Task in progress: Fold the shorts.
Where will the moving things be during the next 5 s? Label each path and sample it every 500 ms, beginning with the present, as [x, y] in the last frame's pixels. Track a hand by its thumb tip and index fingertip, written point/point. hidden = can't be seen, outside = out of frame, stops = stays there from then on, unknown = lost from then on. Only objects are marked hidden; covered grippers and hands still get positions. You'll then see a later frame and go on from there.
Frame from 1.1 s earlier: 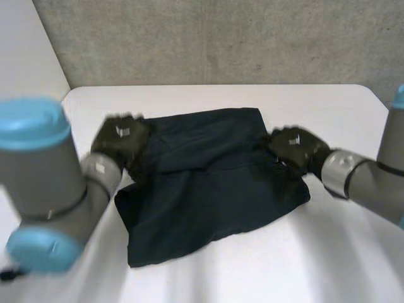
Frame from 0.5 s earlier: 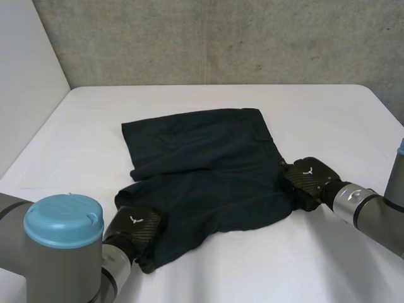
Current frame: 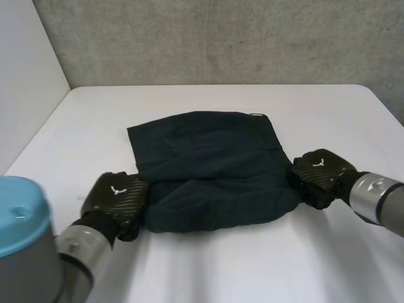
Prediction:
dark shorts: [213, 172] [221, 191] [224, 176] [227, 170] [227, 170] [224, 169] [215, 169] [226, 172] [236, 176] [213, 185] [201, 189]
left robot hand: [138, 226]/[145, 189] [131, 202]/[141, 171] [139, 163]/[143, 128] [152, 155]/[158, 114] [161, 145]/[172, 110] [154, 147]/[161, 124] [136, 159]/[147, 112] [128, 158]/[139, 109] [121, 157]/[131, 105] [121, 151]/[130, 93] [155, 165]/[166, 106]
right robot hand: [304, 199]/[290, 177] [306, 183]/[293, 162] [294, 151]/[279, 126] [289, 147]/[272, 117] [290, 156]/[274, 123] [297, 201]/[282, 164] [299, 199]/[286, 160] [313, 180]/[301, 148] [328, 162]/[316, 136] [217, 184]/[202, 164] [199, 190]/[181, 150]

